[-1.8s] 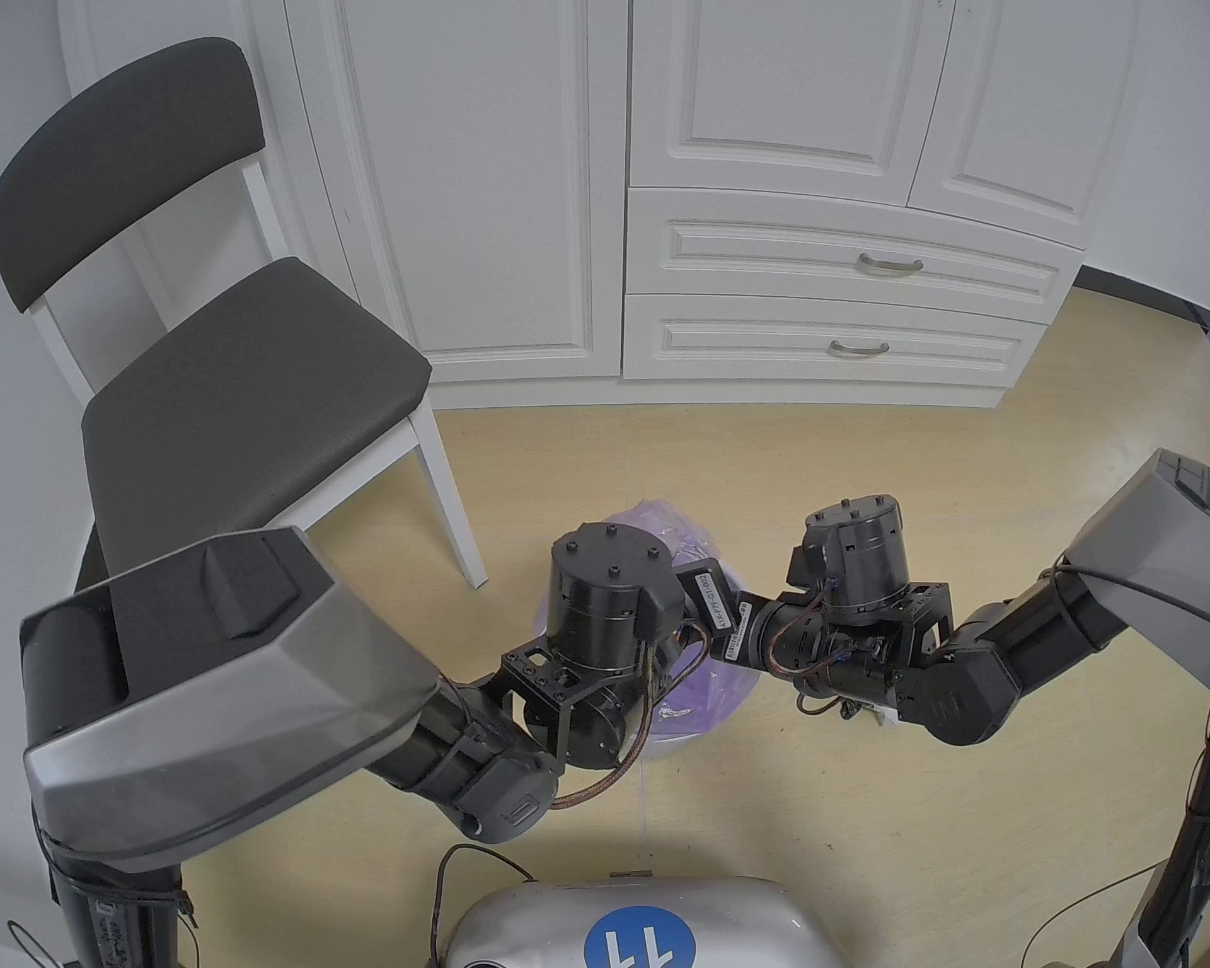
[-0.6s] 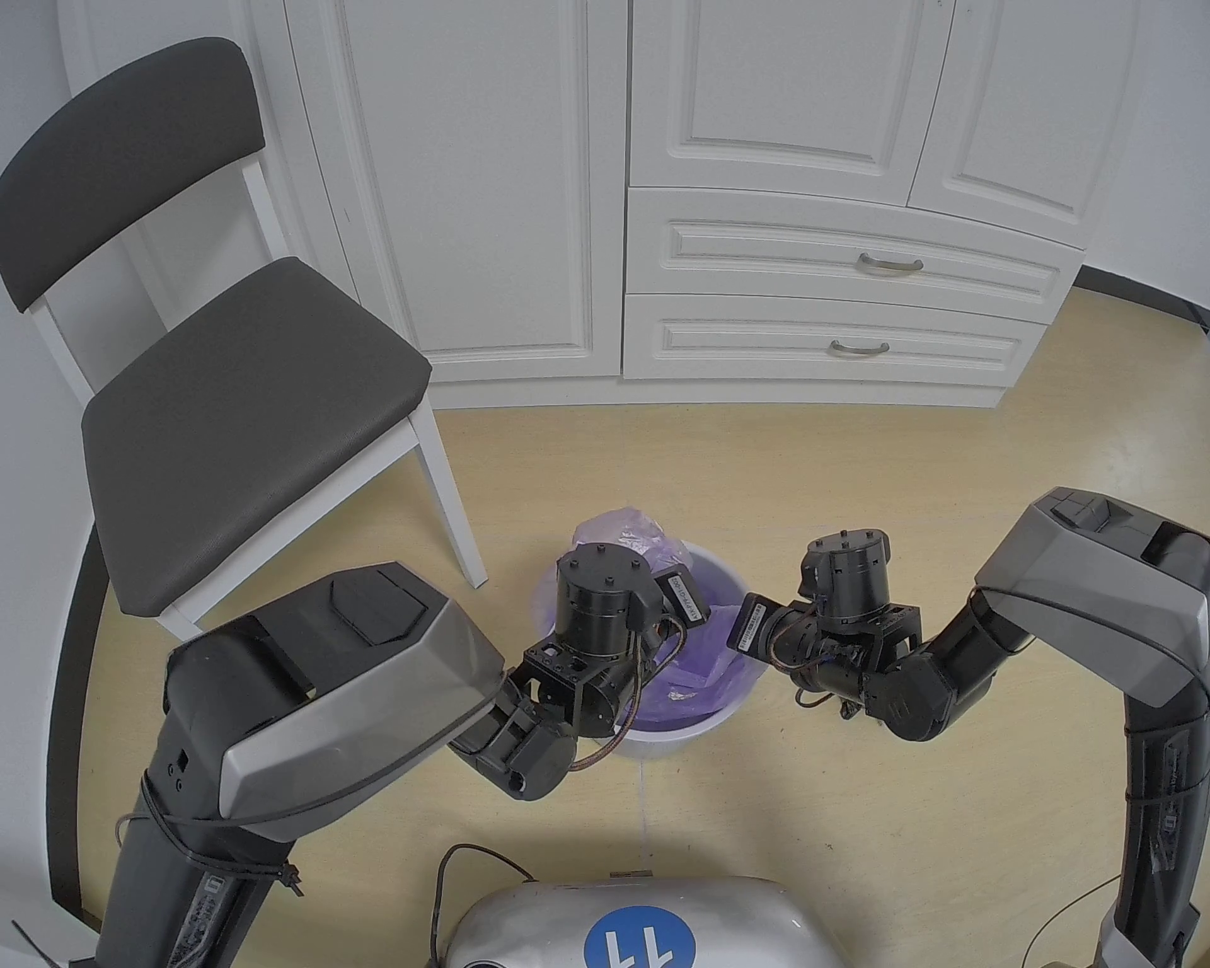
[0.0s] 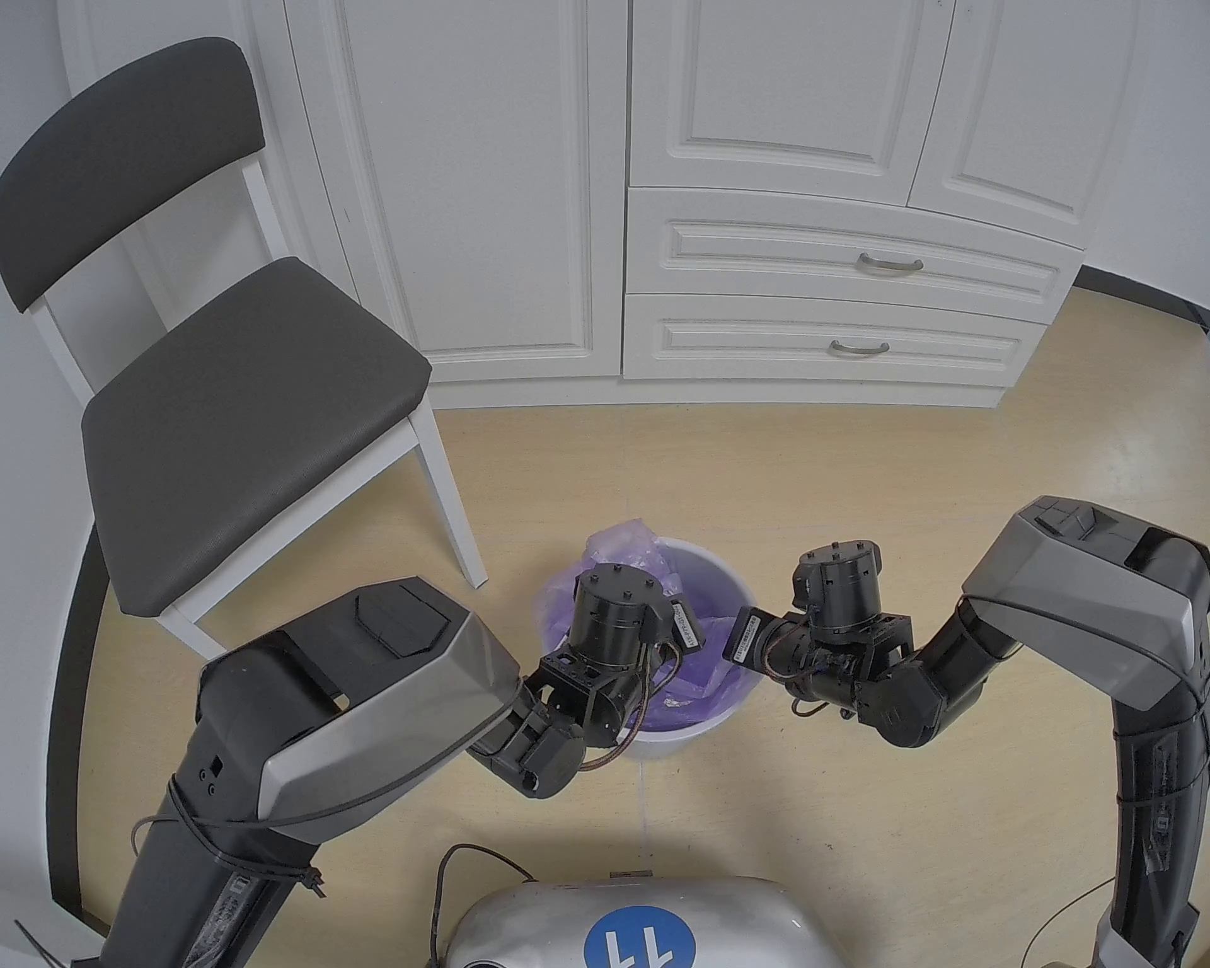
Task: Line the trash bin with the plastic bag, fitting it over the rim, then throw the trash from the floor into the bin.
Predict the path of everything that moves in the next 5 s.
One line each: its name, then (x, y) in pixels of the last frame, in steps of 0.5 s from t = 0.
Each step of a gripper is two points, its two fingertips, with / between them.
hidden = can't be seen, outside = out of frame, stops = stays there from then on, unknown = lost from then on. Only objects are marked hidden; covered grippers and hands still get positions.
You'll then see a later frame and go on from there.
purple plastic bag: (643, 628) (643, 628) (653, 624) (663, 621) (665, 623) (660, 619) (661, 619) (659, 626) (655, 620) (657, 620) (680, 628)
robot's left gripper: (662, 605)/(667, 603) (644, 605)/(648, 603) (601, 581)/(606, 579) (574, 590)/(578, 588) (543, 592)/(548, 591) (499, 578)/(504, 579) (484, 602)/(488, 603) (481, 606)/(486, 606) (467, 579)/(471, 578) (440, 581)/(445, 580) (474, 614)/(479, 613)
robot's right gripper: (731, 635)/(734, 636) (732, 635)/(735, 636) (784, 602)/(788, 603) (832, 624)/(836, 624) (836, 631)/(839, 631) (841, 628)/(845, 628) (856, 625)/(860, 625) (852, 643)/(856, 643) (855, 606)/(859, 607) (874, 616)/(878, 616) (893, 617)/(897, 618)

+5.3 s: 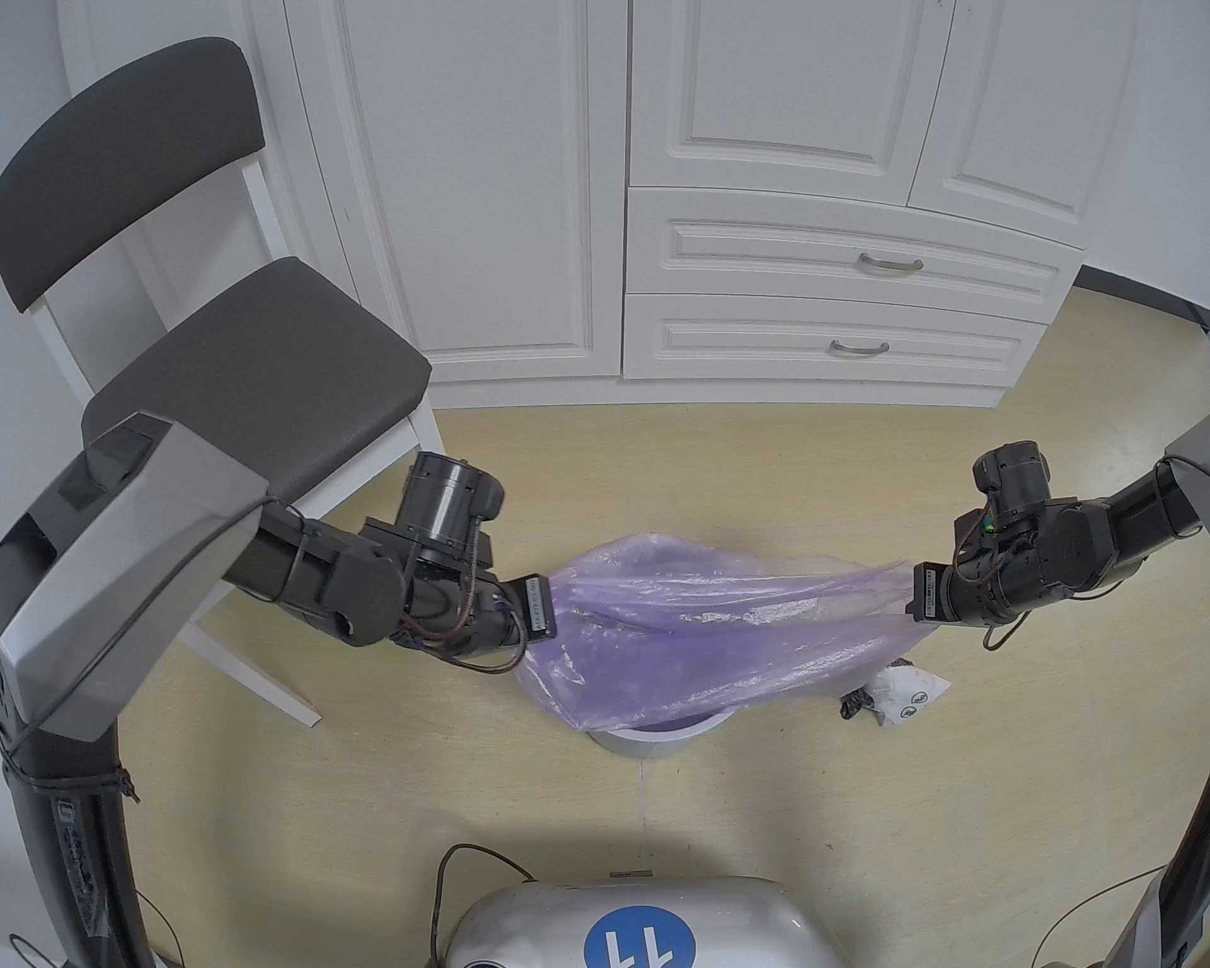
purple plastic bag: (696, 633) (730, 637) (715, 639) (699, 636) (682, 626) (686, 641) (684, 666) (675, 677) (664, 671) stops
robot's left gripper: (544, 636)/(548, 635) (635, 644)/(640, 643) (631, 660)/(636, 659) (604, 639)/(609, 638) (545, 601)/(550, 599) (525, 621)/(530, 620) (510, 663)/(514, 662) (516, 656)/(521, 655) (503, 666)/(508, 666) stops
robot's right gripper: (909, 614)/(913, 614) (895, 612)/(898, 613) (848, 609)/(852, 610) (822, 605)/(826, 607) (843, 606)/(847, 607) (877, 627)/(881, 627) (883, 682)/(887, 681) (850, 689)/(854, 688) (821, 689)/(825, 688) (803, 699)/(845, 686) (812, 688)/(883, 666)

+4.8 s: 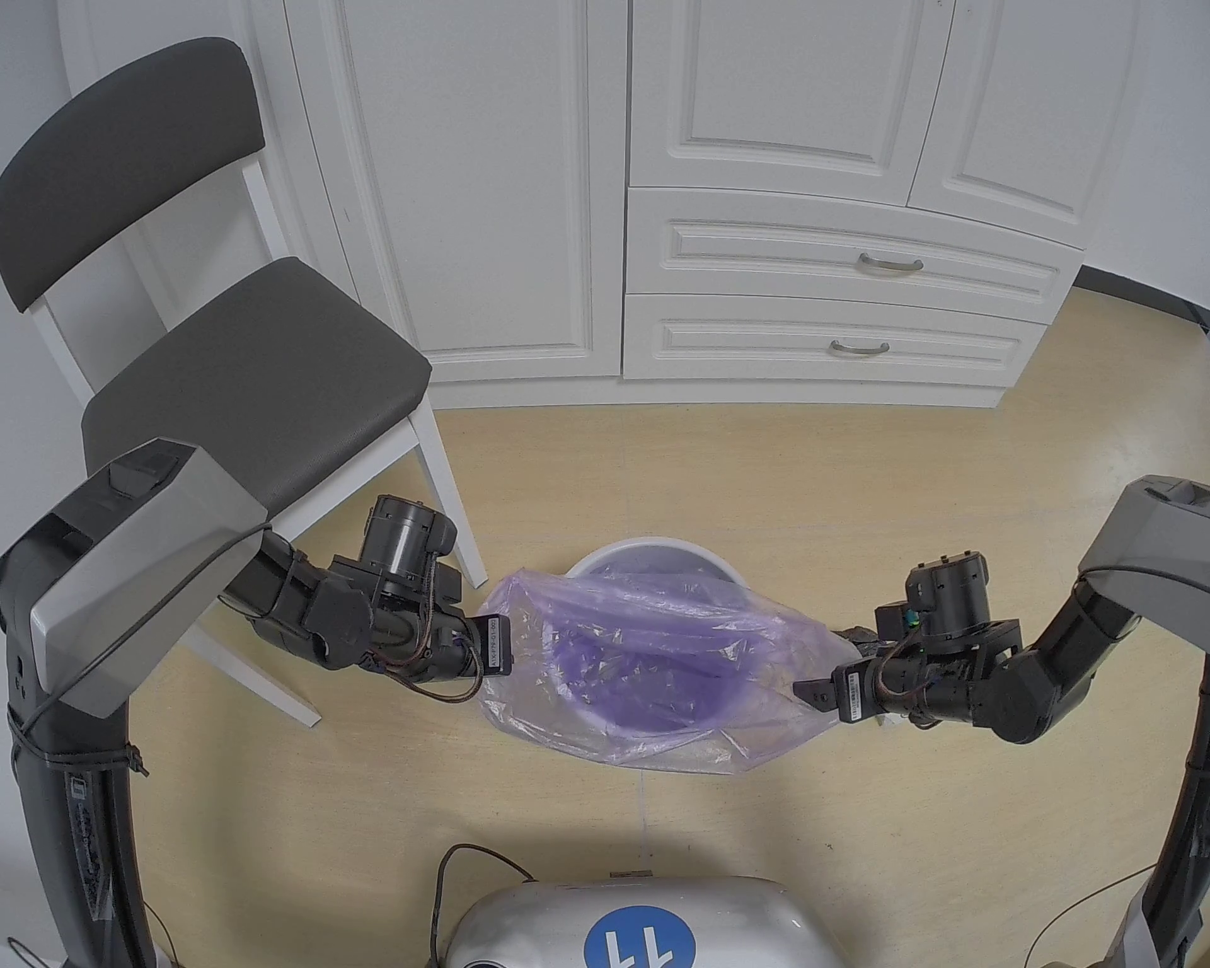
robot's left gripper: (506, 667)/(511, 666) (503, 669)/(508, 669) (487, 664)/(491, 663) (475, 654)/(479, 653) (472, 654)/(477, 653) (481, 646)/(485, 646) (509, 662)/(513, 661) (492, 666)/(496, 666) (450, 668)/(515, 664) (466, 661)/(551, 680) (462, 624)/(554, 654)
robot's right gripper: (799, 688)/(874, 665) (825, 678)/(878, 665) (846, 680)/(886, 680) (862, 668)/(894, 671) (893, 661)/(893, 660) (878, 656)/(899, 657) (783, 645)/(856, 626) (722, 689)/(803, 648) (717, 702)/(799, 662) (727, 701)/(809, 657) (731, 701)/(813, 659)

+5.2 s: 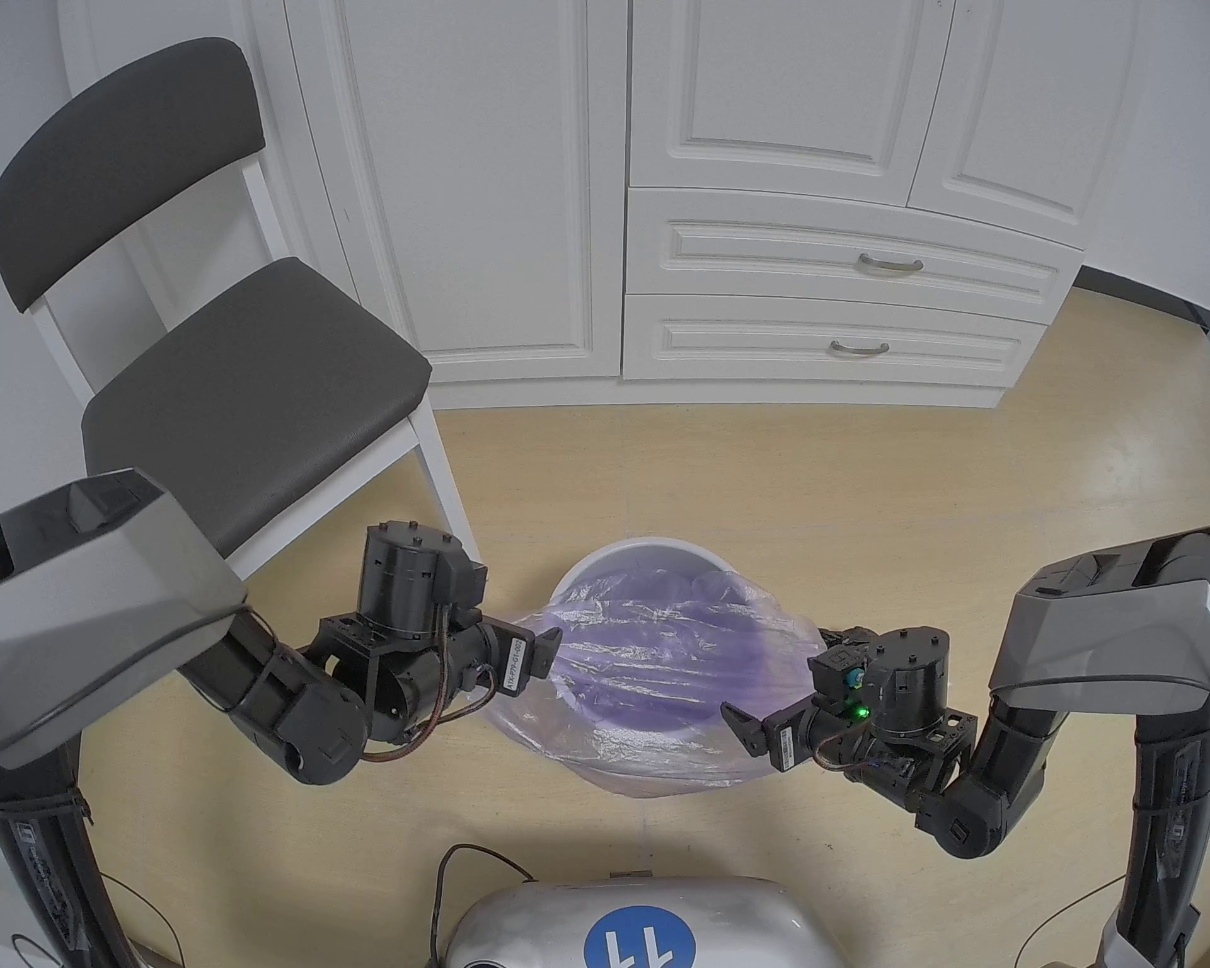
purple plastic bag: (662, 681) (662, 681) (662, 683) (657, 667) (647, 635) (649, 627) (650, 634) stops
robot's left gripper: (458, 607)/(554, 639) (466, 615)/(560, 654) (466, 619)/(560, 658) (461, 614)/(555, 652) (460, 600)/(556, 640) (468, 605)/(564, 647) (470, 605)/(565, 646) (470, 603)/(566, 644) (490, 600)/(589, 640) (509, 614)/(604, 653) (445, 570)/(537, 598)
robot's right gripper: (727, 707)/(809, 664) (723, 720)/(802, 678) (762, 687)/(766, 685) (748, 610)/(753, 608) (696, 504)/(700, 504) (673, 486)/(683, 488) (642, 507)/(722, 513) (668, 513)/(752, 515) (715, 530)/(798, 530) (719, 560)/(802, 552) (719, 565)/(801, 556)

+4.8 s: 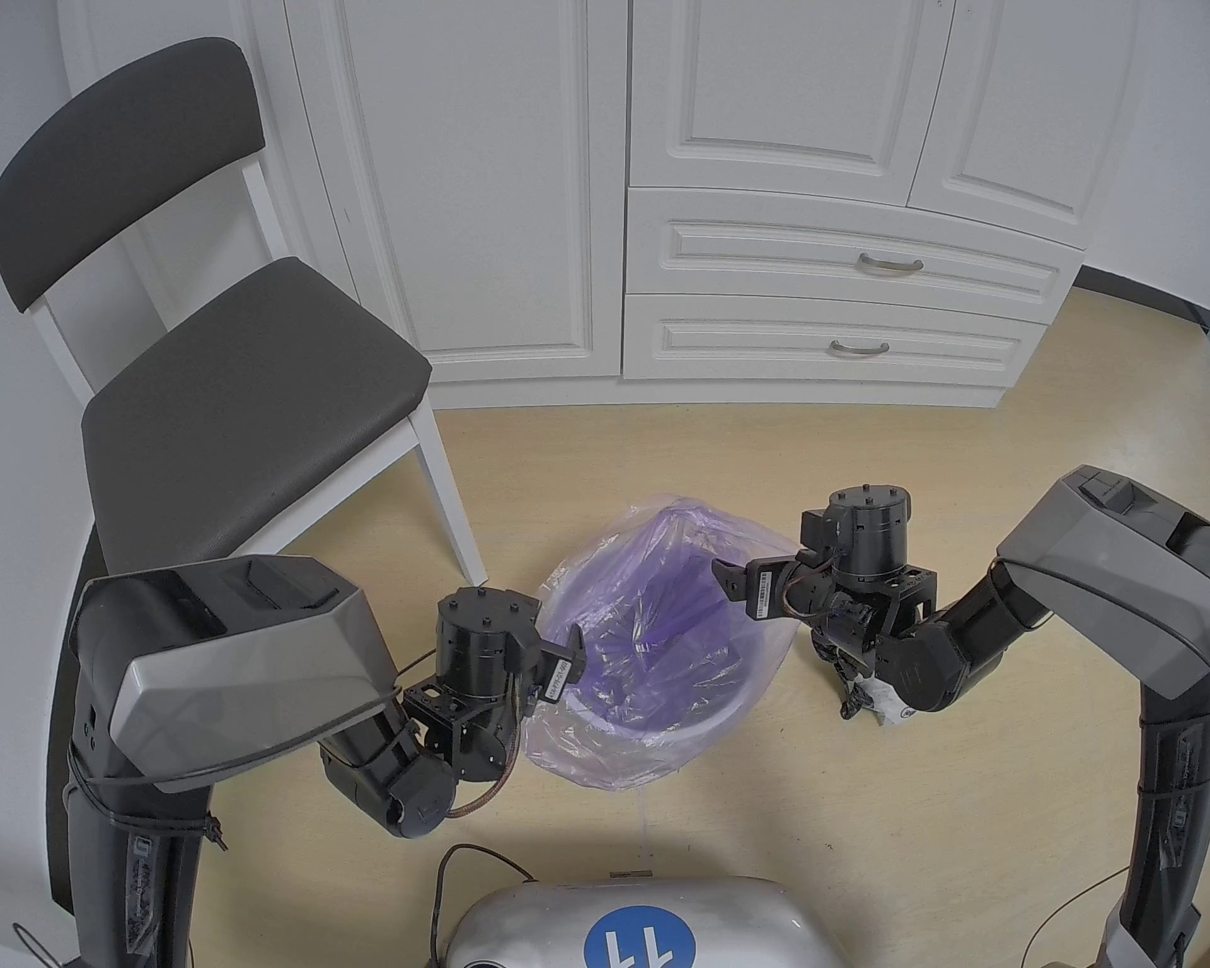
robot's left gripper: (479, 599)/(572, 633) (402, 535)/(493, 552) (420, 553)/(508, 570) (429, 567)/(517, 586) (425, 557)/(514, 578) (419, 556)/(507, 577) (433, 559)/(523, 581) (438, 571)/(530, 598) (432, 552)/(530, 581) (433, 546)/(534, 576) (434, 543)/(535, 573)
robot's right gripper: (719, 564)/(801, 555) (717, 568)/(800, 558) (712, 574)/(795, 565) (702, 613)/(790, 597) (732, 671)/(815, 636) (752, 727)/(828, 673) (728, 656)/(813, 614) (749, 600)/(837, 568) (755, 611)/(841, 575) (752, 608)/(838, 568) (784, 600)/(868, 563)

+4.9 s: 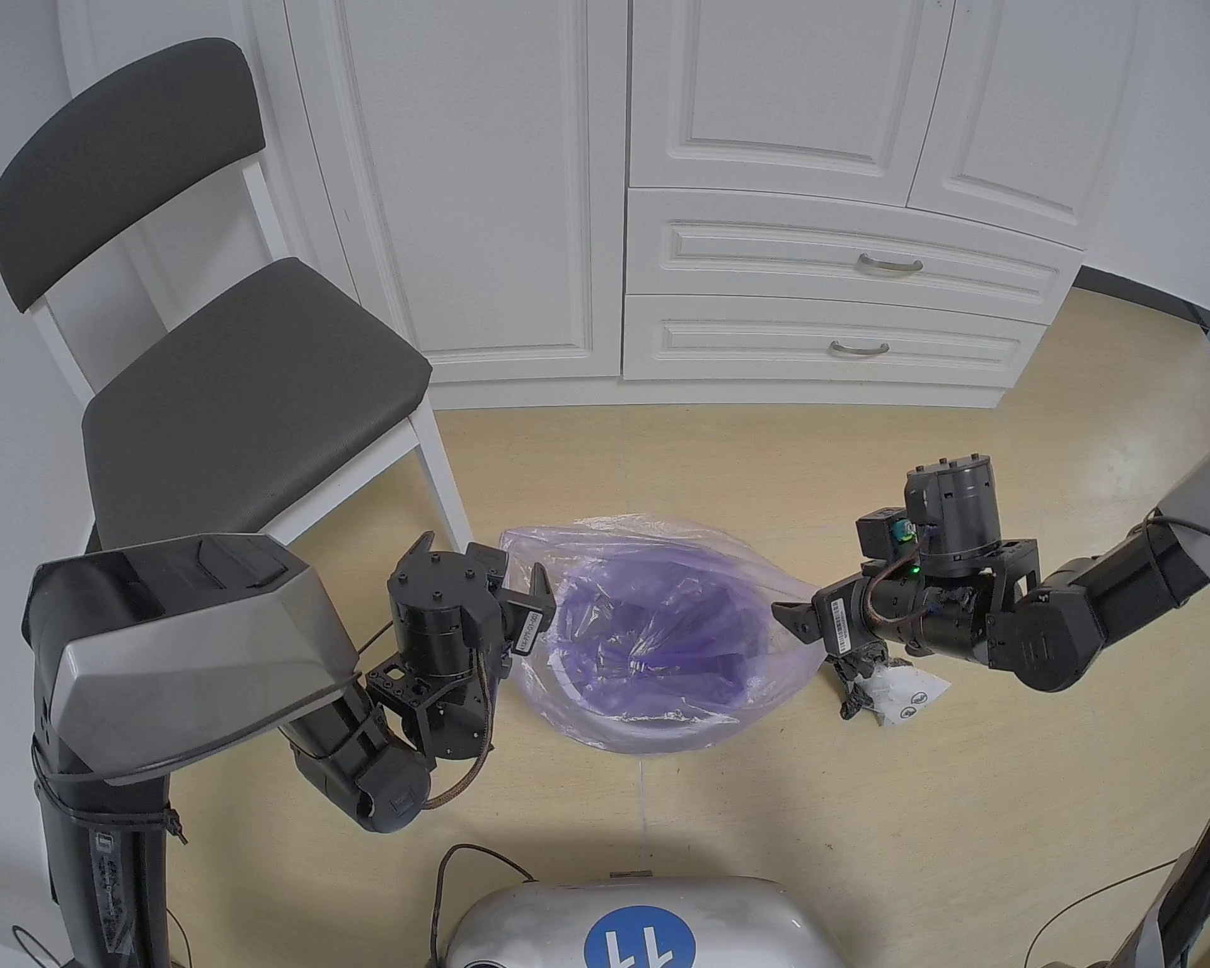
robot's left gripper: (434, 543)/(535, 573) (448, 539)/(548, 564) (455, 546)/(550, 564) (427, 532)/(517, 540) (454, 551)/(541, 552) (437, 550)/(519, 547) (448, 559)/(526, 548) (442, 590)/(518, 579) (440, 599)/(515, 590) (436, 588)/(512, 579) (439, 577)/(520, 568)
robot's right gripper: (779, 609)/(863, 570) (780, 591)/(861, 560) (748, 593)/(827, 577) (743, 541)/(817, 552) (735, 530)/(805, 551) (738, 522)/(804, 548) (743, 527)/(806, 556) (747, 550)/(808, 579) (746, 554)/(807, 584) (753, 549)/(815, 579) (758, 526)/(825, 557)

